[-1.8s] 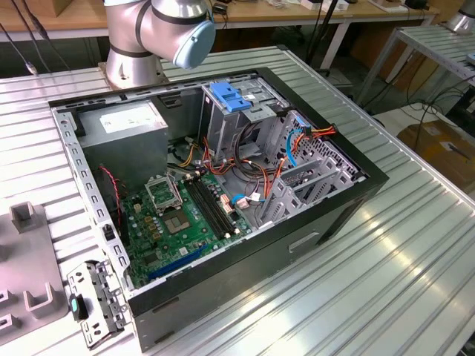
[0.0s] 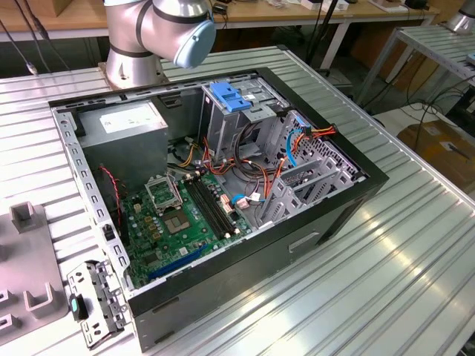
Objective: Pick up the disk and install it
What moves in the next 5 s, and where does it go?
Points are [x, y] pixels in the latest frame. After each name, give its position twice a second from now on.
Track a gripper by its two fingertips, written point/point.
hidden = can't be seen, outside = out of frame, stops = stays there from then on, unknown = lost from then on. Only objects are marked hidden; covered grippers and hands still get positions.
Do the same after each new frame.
hard disk in blue caddy: hidden hidden hidden [1, 122] [3, 116] [6, 107] [11, 92] [16, 77] [29, 76] [42, 74] [55, 73]
gripper: outside outside outside outside outside outside outside outside outside outside [14, 51]/[18, 66]

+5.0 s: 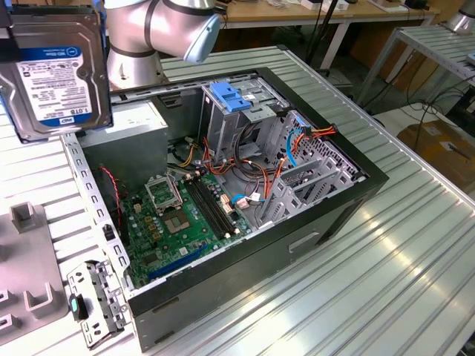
hard disk in blue caddy: [55, 73] [69, 71] [83, 70] [98, 68] [114, 67] [132, 65] [141, 64] [142, 64] [142, 64] [145, 63] [154, 63]
gripper: [14, 51]/[18, 66] [32, 49]/[37, 64] [53, 48]/[58, 62] [71, 46]/[78, 60] [91, 45]/[98, 58] [108, 43]/[115, 56] [113, 42]/[120, 55] [113, 42]/[120, 55] [113, 42]/[120, 55] [115, 42]/[123, 55] [130, 41]/[138, 53]

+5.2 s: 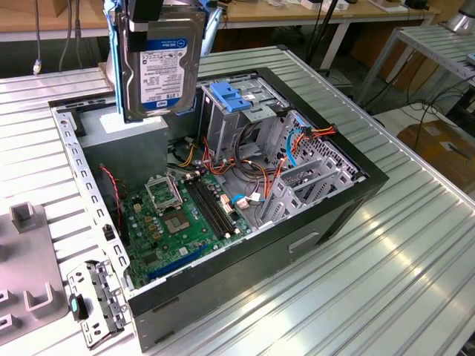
hard disk in blue caddy: [158, 62] [159, 62] [159, 62] [161, 64] [163, 67] [165, 69] [167, 71] [171, 76] [176, 83] [183, 89] [196, 91]
gripper: [131, 40]/[139, 53] [132, 40]/[140, 53] [132, 41]/[141, 53] [133, 42]/[141, 54] [134, 43]/[142, 56] [136, 45]/[144, 58] [138, 49]/[147, 62] [143, 55]/[152, 68] [148, 63]/[158, 76] [154, 70]/[164, 84] [165, 71]/[175, 85]

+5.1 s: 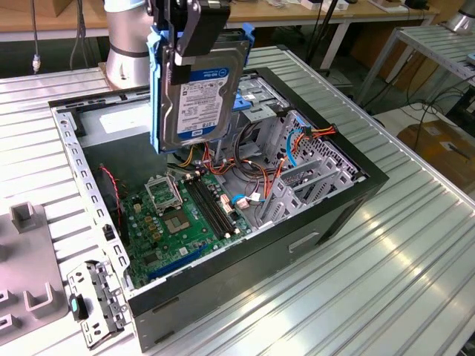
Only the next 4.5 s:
hard disk in blue caddy: [198, 91] [212, 89] [225, 87] [228, 90] [235, 97] [244, 107] [257, 110] [270, 113] [283, 117] [296, 120]
gripper: [170, 70]/[180, 84] [189, 69]/[199, 82] [200, 68]/[211, 81] [205, 71]/[216, 84] [211, 77]/[223, 91] [222, 89]/[234, 103] [236, 97]/[249, 112] [254, 98]/[267, 113] [270, 99]/[284, 113] [280, 101]/[294, 115]

